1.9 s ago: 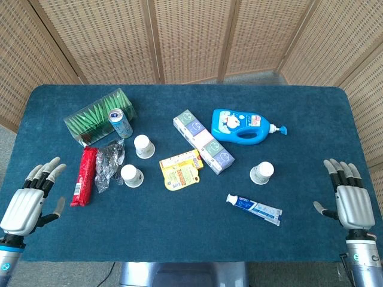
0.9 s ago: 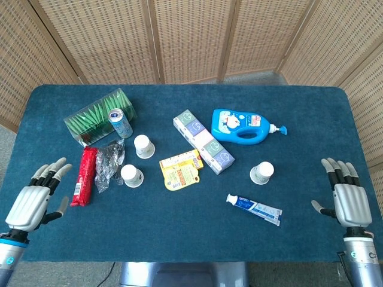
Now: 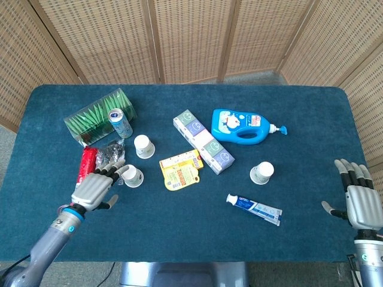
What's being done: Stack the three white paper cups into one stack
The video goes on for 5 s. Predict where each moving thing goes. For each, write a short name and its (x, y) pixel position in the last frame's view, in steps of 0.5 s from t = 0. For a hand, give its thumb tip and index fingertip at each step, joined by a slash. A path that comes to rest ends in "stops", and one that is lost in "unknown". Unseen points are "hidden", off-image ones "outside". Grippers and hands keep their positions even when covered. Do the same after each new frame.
white paper cup: (132, 176) (132, 176) (133, 178) (133, 179) (133, 180) (133, 176) (132, 159) (130, 145) (133, 140) (140, 141) (144, 145)
left robot hand: (116, 196)/(127, 167) (124, 191)/(135, 164) (130, 190)/(142, 166) (133, 189)/(143, 171) (134, 188)/(142, 176) (133, 184)/(141, 172) (130, 167)/(139, 156) (130, 153)/(138, 142) (133, 148)/(141, 134) (140, 147)/(147, 135) (141, 153)/(150, 129)
right robot hand: (323, 202)/(336, 161) (328, 203)/(343, 161) (330, 204)/(346, 162) (331, 204)/(347, 162) (331, 205)/(348, 164) (331, 205)/(347, 163) (329, 204)/(346, 163) (330, 204)/(347, 163) (332, 204)/(349, 163) stops

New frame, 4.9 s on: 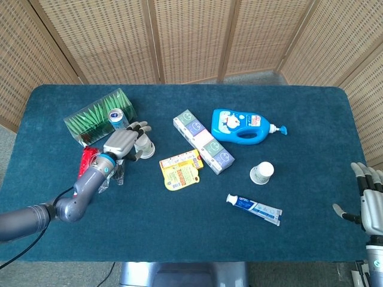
white paper cup: (144, 145) (144, 145) (144, 145) (144, 145) (142, 147) (152, 153) (174, 171) (187, 191) (188, 196) stops
white paper cup: (144, 146) (144, 146) (144, 146) (144, 146) (142, 149) (153, 154) (174, 172) (187, 192) (189, 197) stops
left robot hand: (141, 152)/(150, 129) (139, 156)/(148, 132) (139, 157)/(148, 133) (142, 156)/(150, 136) (144, 154)/(149, 141) (152, 158)/(159, 147) (170, 176)/(180, 165) (184, 195)/(194, 186) (189, 201)/(198, 193) (186, 197)/(204, 179) (160, 178)/(177, 152)
right robot hand: (334, 204)/(352, 164) (333, 205)/(351, 164) (333, 205)/(351, 164) (335, 206)/(354, 165) (335, 207)/(355, 165) (330, 205)/(348, 163) (327, 204)/(343, 162) (329, 206)/(346, 164) (330, 207)/(347, 164) (331, 205)/(348, 163) (318, 201)/(329, 158)

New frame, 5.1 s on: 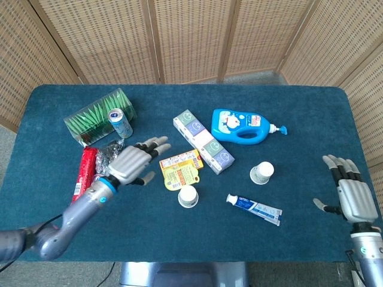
white paper cup: (262, 173) (262, 173) (262, 173) (262, 173) (262, 175) (263, 176) (256, 181) (239, 187) (217, 191) (200, 191) (193, 192)
left robot hand: (153, 173)/(170, 146) (113, 169)/(124, 137) (95, 173)/(104, 139) (93, 173)/(101, 140) (91, 174)/(100, 140) (91, 174)/(99, 141) (94, 171)/(103, 139) stops
right robot hand: (315, 200)/(324, 157) (286, 193)/(285, 151) (267, 191)/(260, 152) (263, 187)/(256, 154) (264, 184)/(258, 162) (264, 183)/(259, 167) (258, 189)/(253, 172) (242, 195)/(235, 177) (220, 199)/(211, 181) (204, 199)/(195, 180) (197, 201)/(187, 181)

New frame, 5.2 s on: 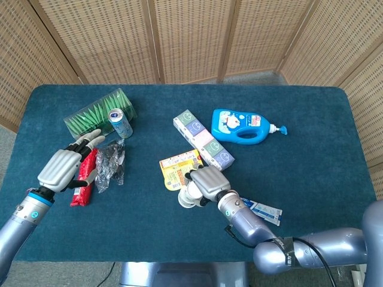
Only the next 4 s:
left robot hand: (96, 170)/(105, 138) (94, 170)/(103, 137) (94, 170)/(102, 138) (93, 170)/(101, 138) (89, 174)/(96, 141) (77, 181)/(83, 148) (65, 190)/(67, 157) (59, 195)/(59, 161) (58, 196)/(59, 162)
right robot hand: (196, 202)/(186, 182) (193, 202)/(183, 182) (194, 202)/(184, 181) (198, 202)/(185, 174) (214, 190)/(203, 160) (250, 177)/(243, 141) (284, 176)/(283, 137) (299, 182)/(302, 143) (302, 183)/(306, 145)

